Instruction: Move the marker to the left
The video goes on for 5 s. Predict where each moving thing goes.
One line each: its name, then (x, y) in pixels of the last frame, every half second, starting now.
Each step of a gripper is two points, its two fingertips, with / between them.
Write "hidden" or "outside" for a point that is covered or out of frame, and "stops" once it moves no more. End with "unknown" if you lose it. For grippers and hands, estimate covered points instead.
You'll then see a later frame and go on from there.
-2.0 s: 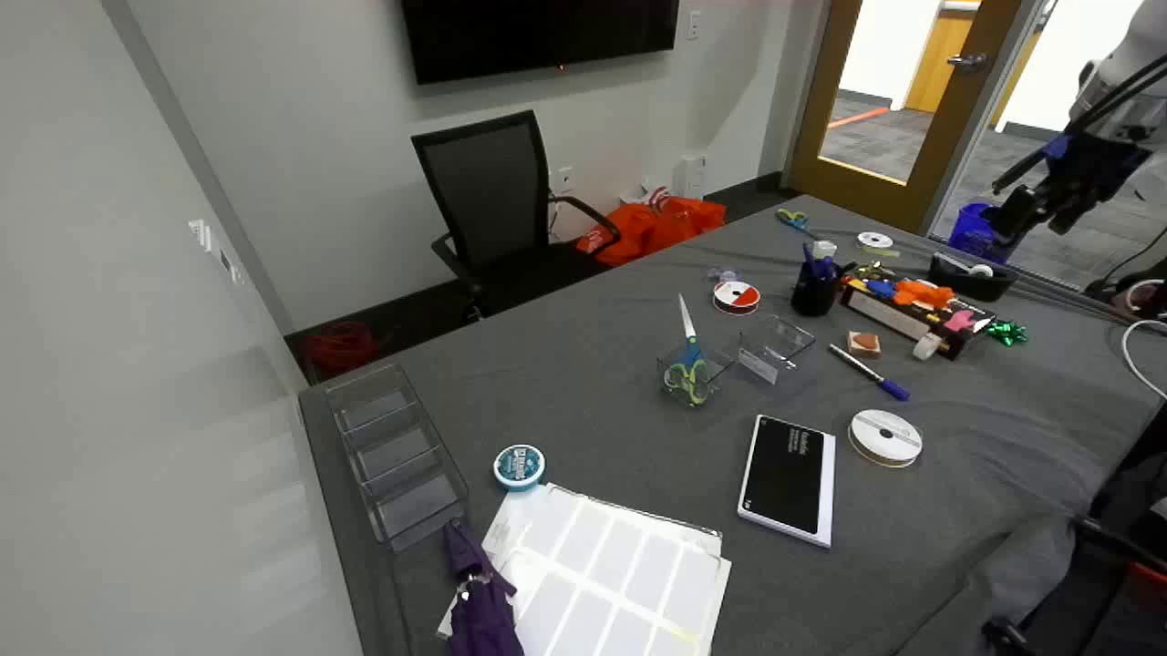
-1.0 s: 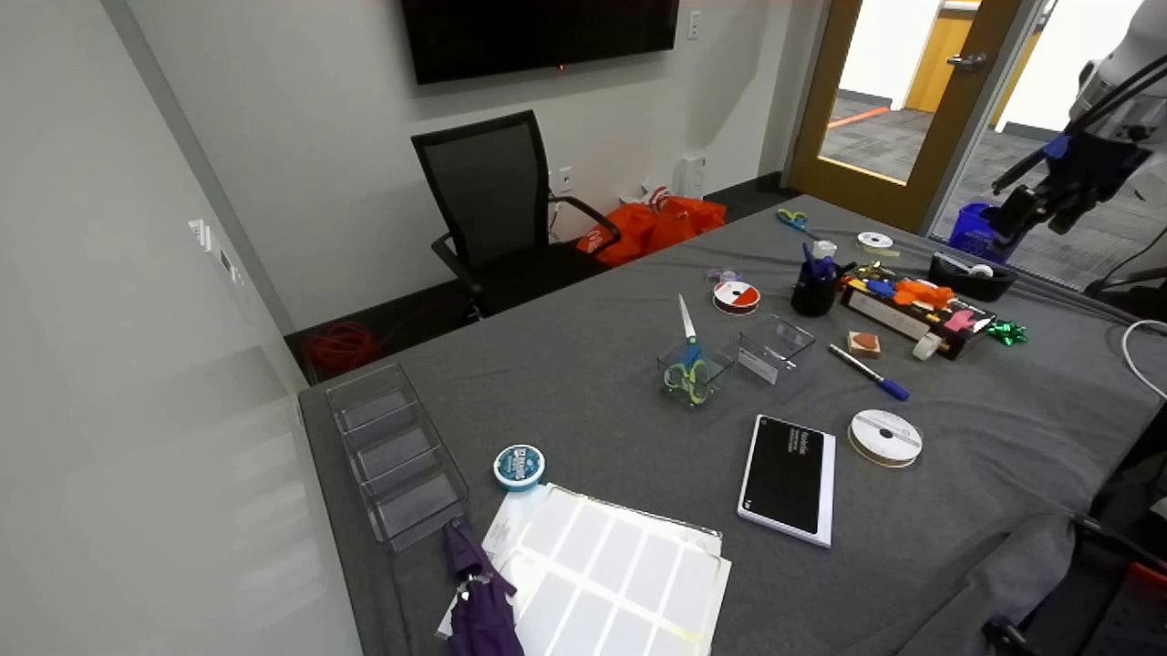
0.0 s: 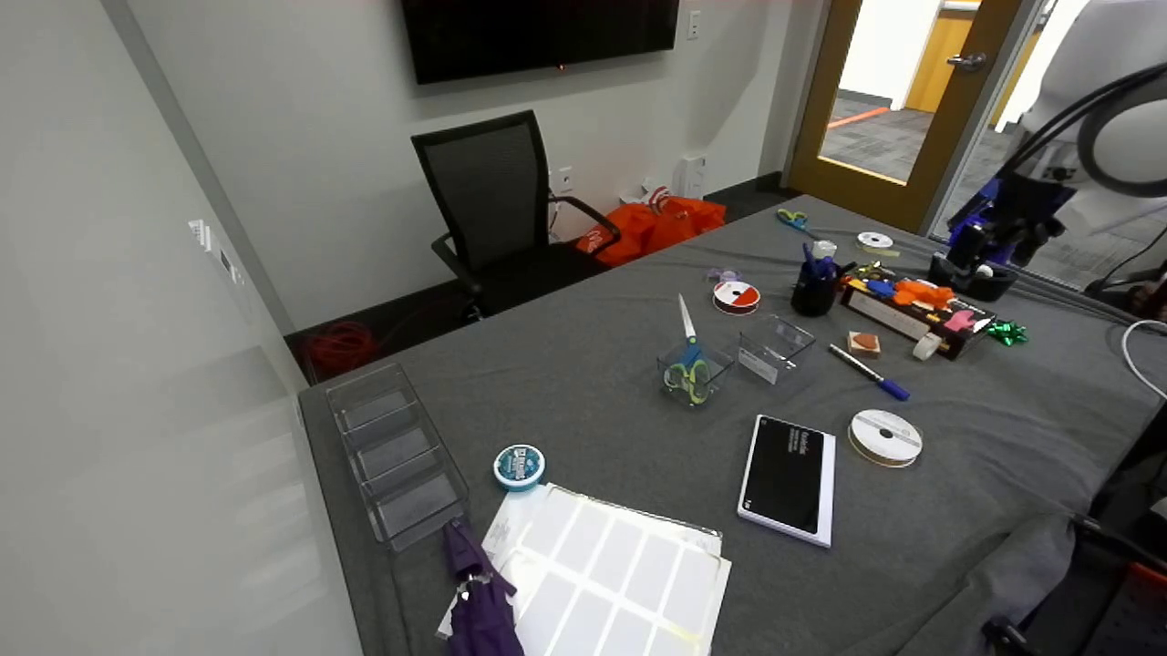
marker with blue cap: (870, 372) (870, 372) (870, 372) (870, 372) (870, 372) (870, 372) (870, 372) (870, 371) (873, 368) (883, 354) (900, 354)
gripper: (1015, 260)/(963, 281) (976, 272)/(928, 291) (970, 271)/(923, 290) (956, 303)/(912, 318) (924, 324)/(886, 336) (927, 348)/(892, 360) (919, 364)/(884, 376) (902, 378)/(879, 387) (891, 383)/(884, 386) (898, 370)/(890, 373) (920, 367)/(912, 370)

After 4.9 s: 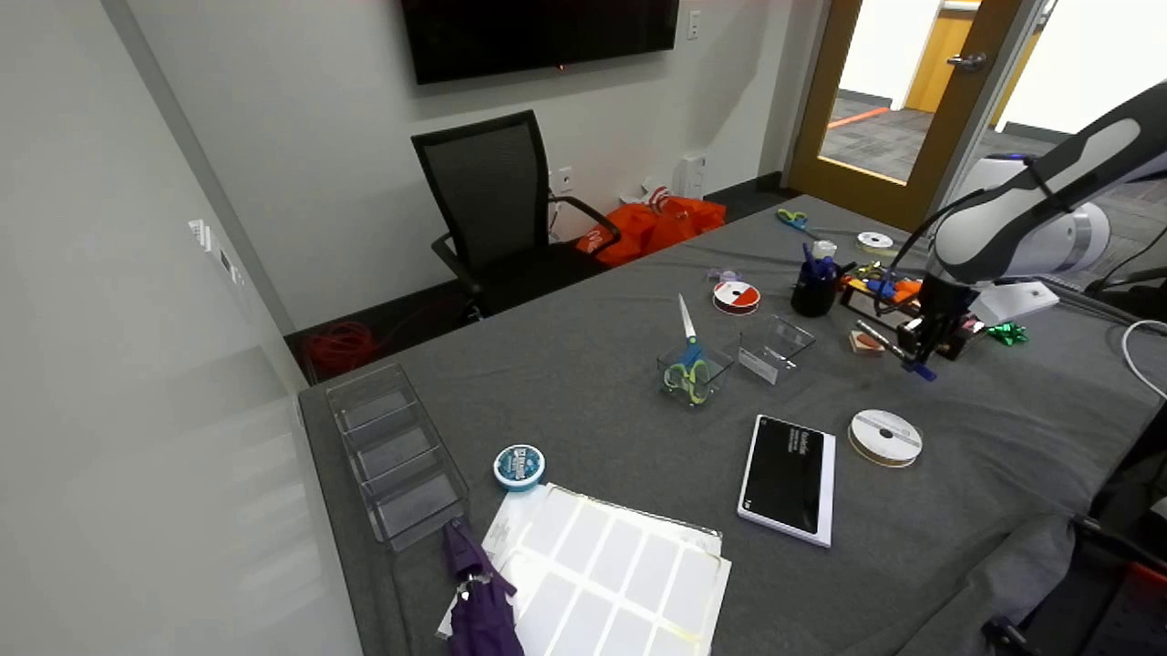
marker with blue cap: (897, 350) (917, 377) (925, 404) (916, 429) (902, 445) (896, 447) (879, 462) (865, 493) (862, 535) (864, 567) (871, 588)
gripper: (916, 364)/(909, 367) (943, 398)/(937, 402) (953, 410)/(949, 416) (940, 438)/(938, 445) (926, 459)/(924, 466) (922, 458)/(920, 465) (910, 470)/(907, 477) (880, 493)/(877, 501) (877, 533)/(877, 543) (901, 582)/(906, 595) (905, 588)/(926, 628)

